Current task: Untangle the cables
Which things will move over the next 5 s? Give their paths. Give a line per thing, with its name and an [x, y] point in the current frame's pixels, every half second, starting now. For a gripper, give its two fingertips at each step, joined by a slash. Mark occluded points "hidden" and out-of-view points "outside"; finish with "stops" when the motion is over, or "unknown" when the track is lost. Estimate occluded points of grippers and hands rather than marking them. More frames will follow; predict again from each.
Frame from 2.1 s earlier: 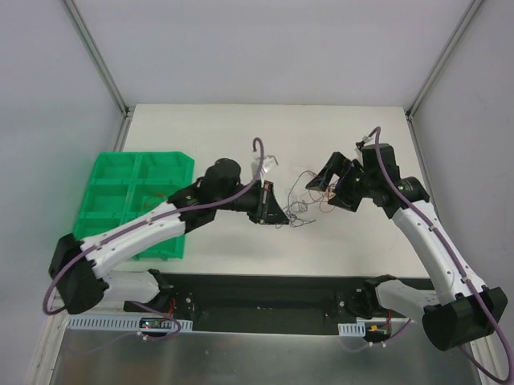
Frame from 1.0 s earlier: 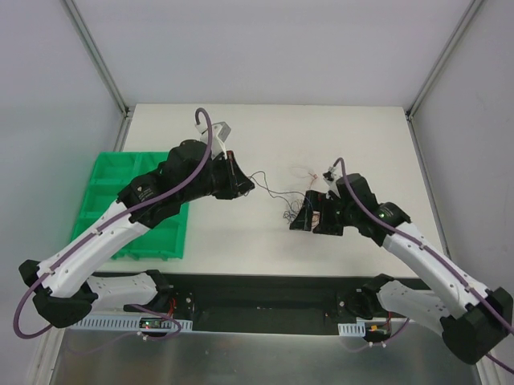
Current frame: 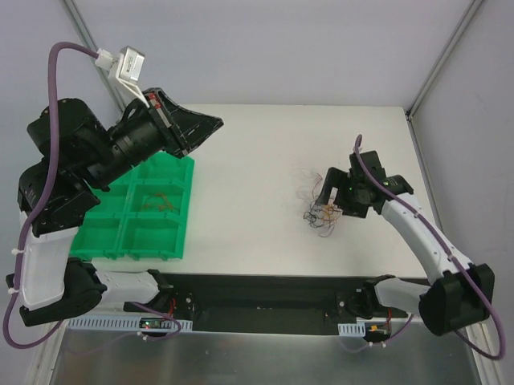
dark purple cable: [320, 217] [302, 239] [298, 239] [292, 231] [277, 206] [267, 197] [256, 186] [248, 172] [241, 163] [236, 157] [230, 143]
yellow-orange cable: [328, 213] [307, 224] [307, 225] [307, 222] [309, 210] [327, 206] [324, 214] [311, 225] [302, 231] [301, 232] [295, 237]
red cable: [318, 197] [314, 198] [310, 197] [309, 197] [306, 194] [305, 193] [298, 195] [291, 196] [280, 203] [259, 225] [258, 231]
black cable: [314, 216] [310, 214] [309, 213] [306, 215] [299, 219] [293, 216] [278, 215] [267, 217] [258, 223] [254, 236] [245, 241]
thin white cable: [304, 191] [300, 192] [300, 193] [300, 195] [296, 200] [292, 202] [281, 204] [271, 206] [259, 212] [242, 231] [227, 245]
robot's left gripper: [223, 119]/[224, 119] [267, 180]/[284, 185] [275, 222]/[292, 225] [291, 219]/[292, 219] [255, 186]/[256, 186] [238, 176]/[239, 176] [206, 164]/[207, 164] [223, 144]/[224, 144] [227, 120]/[228, 120] [227, 112]/[227, 113] [184, 86]/[185, 87]
robot's right gripper: [317, 203]/[342, 212] [316, 203]/[340, 210] [311, 231]/[324, 237] [309, 231]/[312, 232] [350, 222]/[350, 222] [381, 216]/[381, 216] [407, 223]/[407, 223] [378, 211]/[398, 218] [280, 197]/[298, 209] [231, 219]/[247, 227] [308, 203]/[308, 203]

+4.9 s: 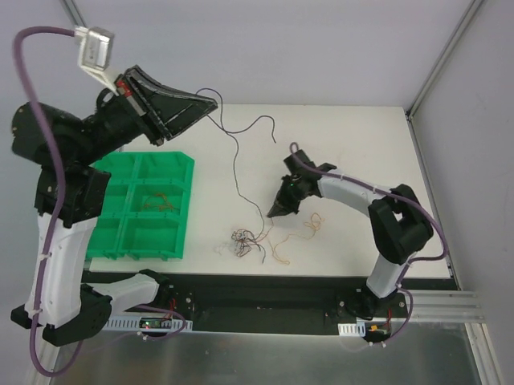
dark purple cable: [240, 148] [203, 129] [182, 112] [178, 98] [191, 110] [217, 167] [221, 168] [232, 172] [234, 206] [235, 231] [238, 235]
yellow-orange cable: [296, 237] [295, 237] [295, 237] [294, 234] [294, 229] stops
red cable: [259, 231] [258, 232] [255, 232] [267, 219] [309, 193] [347, 176] [359, 171] stops
black cable: [246, 242] [244, 239] [242, 236] [255, 224] [278, 207] hidden [344, 180] stops
thin white cable: [227, 245] [226, 244] [224, 242] [238, 228] [288, 197] [354, 165] [373, 156] stops
robot's left gripper: [214, 98]/[214, 98] [135, 78]/[135, 80] [133, 8]/[133, 9] outside [58, 18]/[58, 19] [214, 99]/[215, 99] [223, 98]/[224, 98] [236, 89]/[237, 88] [235, 156]/[235, 156] [225, 232]/[226, 232] [219, 233]/[237, 233]
robot's right gripper: [269, 215]/[269, 215] [326, 192]/[343, 199] [234, 232]/[251, 241] [239, 227]/[243, 230] [344, 182]/[353, 192] [306, 190]/[325, 199] [293, 236]/[309, 243] [320, 218]/[338, 223] [322, 221]/[343, 226] [321, 224]/[342, 228] [320, 225]/[341, 230]

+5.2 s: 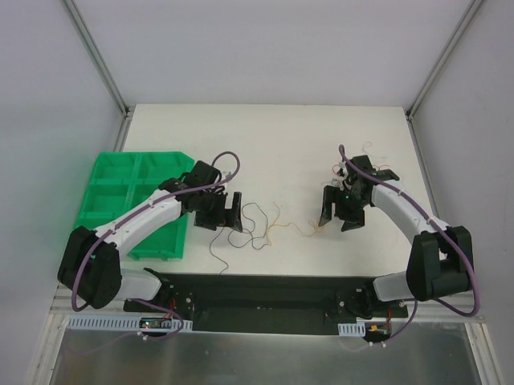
dark purple cable: [240, 234] [240, 234] [237, 232] [233, 230] [226, 221] [189, 158] [175, 151] [168, 167] [159, 155] [172, 131] [173, 130]
robot's left gripper: [217, 228]/[242, 229] [238, 226]/[255, 236] [240, 230]/[248, 236] [243, 233]/[244, 234] [233, 197]/[234, 197] [185, 128]/[187, 128] [166, 126]/[167, 125] [159, 149]/[160, 148] [145, 127]/[146, 127] [157, 105]/[159, 105] [180, 99]/[181, 99]
robot's right gripper: [320, 225]/[341, 229] [320, 225]/[341, 229] [320, 225]/[341, 229] [321, 227]/[342, 231] [326, 224]/[347, 228] [322, 213]/[342, 219] stops

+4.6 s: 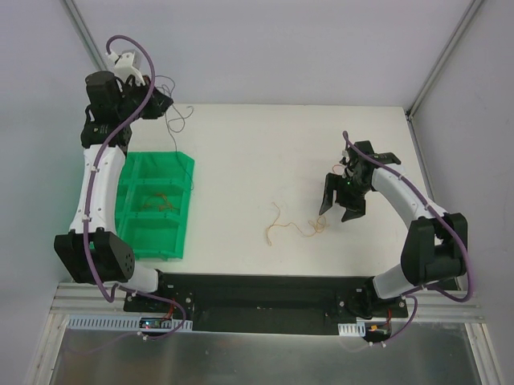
dark purple cable: [177, 124] [172, 132] [167, 140] [162, 152] [161, 162] [162, 170] [162, 172] [163, 171] [164, 169] stops
robot's left gripper: [170, 99]/[171, 99] [178, 98]/[179, 98] [157, 110]/[158, 110] [159, 135]/[160, 135] [156, 149]/[157, 149] [158, 162]/[159, 161] [162, 164]/[162, 163] [154, 166]/[167, 155] [162, 165]/[180, 157] [149, 149]/[165, 147] [148, 149]/[160, 150]

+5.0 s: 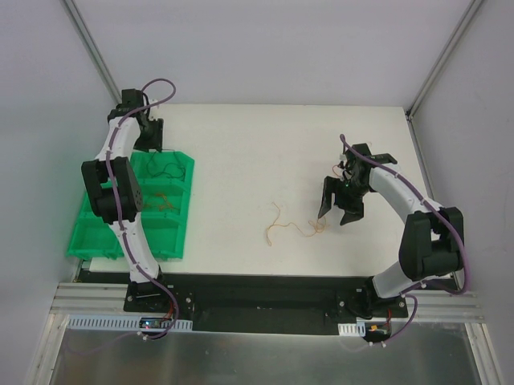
dark purple cable: [165, 167] [165, 167] [167, 175] [170, 177] [170, 177] [169, 177] [169, 177] [169, 177] [167, 175] [164, 175] [163, 176]
robot's left gripper: [149, 150]/[160, 150] [158, 150]/[162, 150] [157, 153]/[158, 153] [161, 156]/[177, 154] [189, 176]/[199, 172] [185, 175]/[192, 172] [175, 168]/[185, 165] [180, 167]/[185, 165] [181, 165]/[182, 164] [164, 161]/[165, 160] [169, 174]/[170, 173]

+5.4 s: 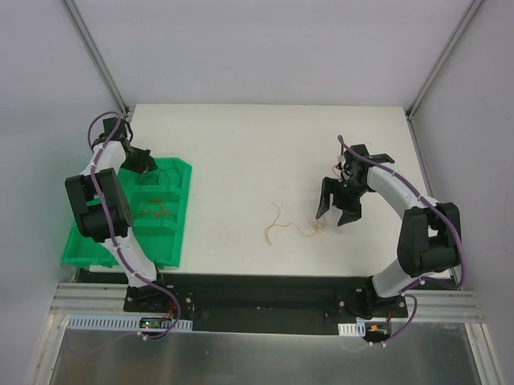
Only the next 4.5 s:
yellow-orange cable: [293, 226] [293, 226] [293, 226] [293, 226] [293, 226] [283, 221] [273, 216] [278, 218] [283, 222] [283, 222]
robot's left gripper: [156, 168]/[156, 167] [153, 173]/[158, 161] [205, 168]/[225, 158] [268, 220]/[285, 224] [266, 226]/[272, 228] [242, 213]/[243, 214] [226, 198]/[227, 199] [254, 214]/[255, 214] [255, 216]/[269, 223] [263, 217]/[284, 225]
robot's right gripper: [318, 217]/[338, 224] [319, 216]/[339, 222] [318, 216]/[338, 222] [318, 222]/[338, 229] [317, 223]/[337, 230] [317, 223]/[336, 230] [317, 223]/[336, 229] [317, 224]/[336, 231] [308, 223]/[322, 229] [302, 227]/[303, 227]

